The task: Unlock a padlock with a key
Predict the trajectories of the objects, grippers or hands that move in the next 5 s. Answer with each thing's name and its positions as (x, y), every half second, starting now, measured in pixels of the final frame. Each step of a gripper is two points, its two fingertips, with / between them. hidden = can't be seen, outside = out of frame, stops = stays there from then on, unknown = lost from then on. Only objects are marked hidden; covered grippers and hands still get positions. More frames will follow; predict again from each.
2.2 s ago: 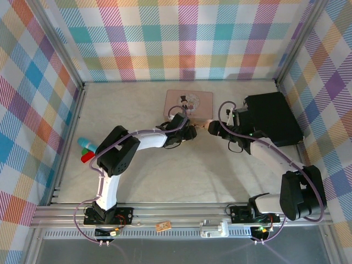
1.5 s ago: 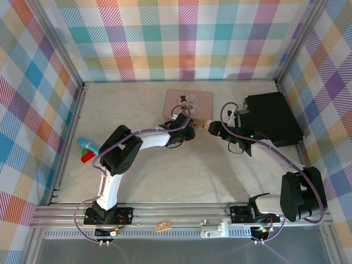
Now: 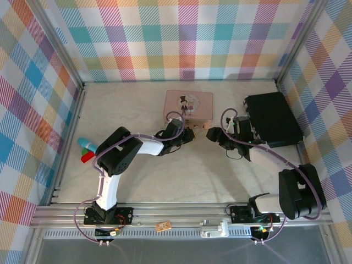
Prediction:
pink tin box: (189, 108) (186, 109) (186, 109) (185, 109) (185, 109) (185, 108) (184, 107) (183, 106) (186, 109) (189, 115) (190, 119)
small brass padlock: hidden (184, 125) (183, 125) (182, 125) (181, 125) (181, 122) (181, 119) hidden (183, 123) (182, 130) (181, 135)
small keys on ring: (196, 131) (192, 132) (191, 131) hidden hidden hidden hidden hidden hidden hidden (187, 142)
robot's left gripper: (192, 130)/(192, 130) (190, 128)/(190, 128) (189, 128)/(189, 127) (188, 128)/(188, 128) (188, 127)/(188, 127) (188, 126)/(188, 125) (186, 116)/(186, 116) (183, 109)/(184, 109) (185, 122)/(185, 122) (188, 130)/(188, 130) (183, 138)/(185, 137)
robot's right gripper: (209, 133)/(218, 137) (202, 137)/(206, 141) (194, 132)/(196, 134) (193, 129)/(195, 131) (193, 131)/(194, 133) (193, 129)/(193, 129) (190, 119)/(190, 119) (189, 112)/(189, 112) (190, 124)/(189, 129) (196, 132)/(197, 140) (202, 133)/(211, 139)

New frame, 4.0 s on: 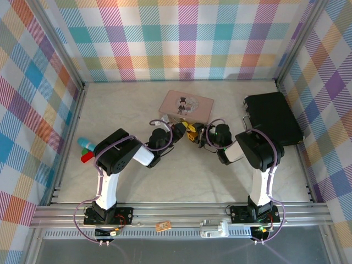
pink tin box: (186, 109) (189, 115) (190, 119) (190, 119) (191, 118) (191, 115) stops
small brass padlock: (183, 123) (182, 130) (181, 135) hidden hidden hidden hidden (186, 126) stops
robot's left gripper: (185, 122)/(185, 122) (188, 130)/(188, 130) (182, 138)/(185, 137) (162, 130)/(169, 125) (153, 128)/(159, 123) (156, 133)/(162, 128) (160, 133)/(165, 128) (169, 131)/(173, 127) (182, 126)/(185, 124) stops
robot's right gripper: (190, 124)/(189, 129) (196, 132)/(198, 140) (202, 133)/(211, 139) (182, 140)/(192, 139) (182, 138)/(192, 133) (185, 139)/(194, 135) (189, 139)/(195, 136) (190, 139)/(192, 139) (186, 141)/(188, 141) (186, 141)/(188, 140) (188, 137)/(197, 136)

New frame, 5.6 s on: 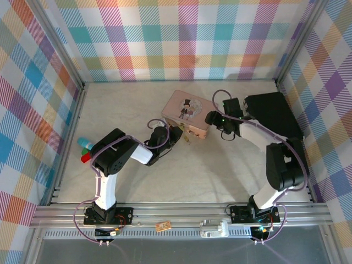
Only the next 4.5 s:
small brass padlock: (182, 127) (178, 129) (176, 131) (170, 132) (166, 150) (168, 161) (170, 163) stops
small keys on ring: (186, 139) (182, 136) (179, 135) (174, 137) (169, 155) (169, 166) stops
robot's left gripper: (181, 127)/(181, 127) (174, 125)/(174, 125) (168, 123)/(168, 123) (163, 124)/(163, 124) (165, 140)/(165, 140) (169, 150)/(169, 150) (166, 150)/(174, 149) (137, 126)/(156, 123) (103, 128)/(121, 123) (105, 133)/(124, 130)
robot's right gripper: (210, 118)/(222, 124) (206, 118)/(214, 124) (207, 118)/(215, 125) (206, 113)/(218, 119) (212, 126)/(230, 129) (215, 132)/(233, 134) (224, 129)/(243, 131) (238, 127)/(257, 128) (236, 130)/(254, 130) (235, 126)/(254, 127)

